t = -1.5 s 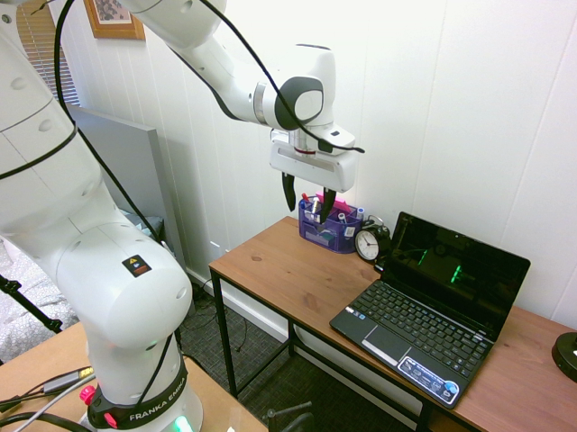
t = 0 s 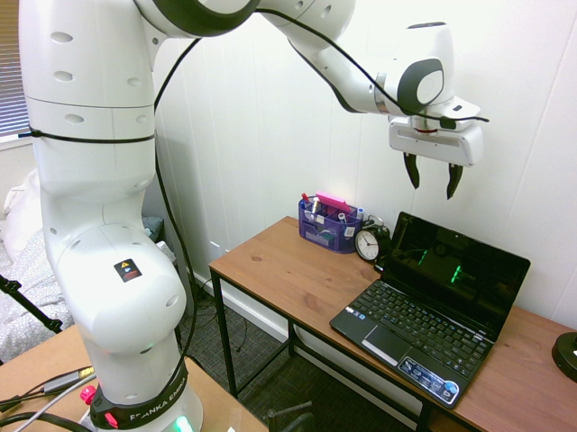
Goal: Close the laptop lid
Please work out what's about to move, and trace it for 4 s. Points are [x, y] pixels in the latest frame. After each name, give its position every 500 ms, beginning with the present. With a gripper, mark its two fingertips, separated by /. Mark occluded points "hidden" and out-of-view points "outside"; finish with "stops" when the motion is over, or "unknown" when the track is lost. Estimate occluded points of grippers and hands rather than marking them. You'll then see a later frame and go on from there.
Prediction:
black laptop: [433, 306] [433, 306] [433, 306] [433, 306] [432, 307] [426, 317] [418, 330] [414, 336] [413, 337]
gripper: [449, 194]/[418, 184] [478, 211]/[446, 198] [481, 238]/[453, 224] [468, 238]/[463, 235] [463, 244]/[463, 244] [447, 262]/[447, 262] [433, 282]/[433, 282] [425, 306]/[425, 306] [419, 323]/[419, 323]

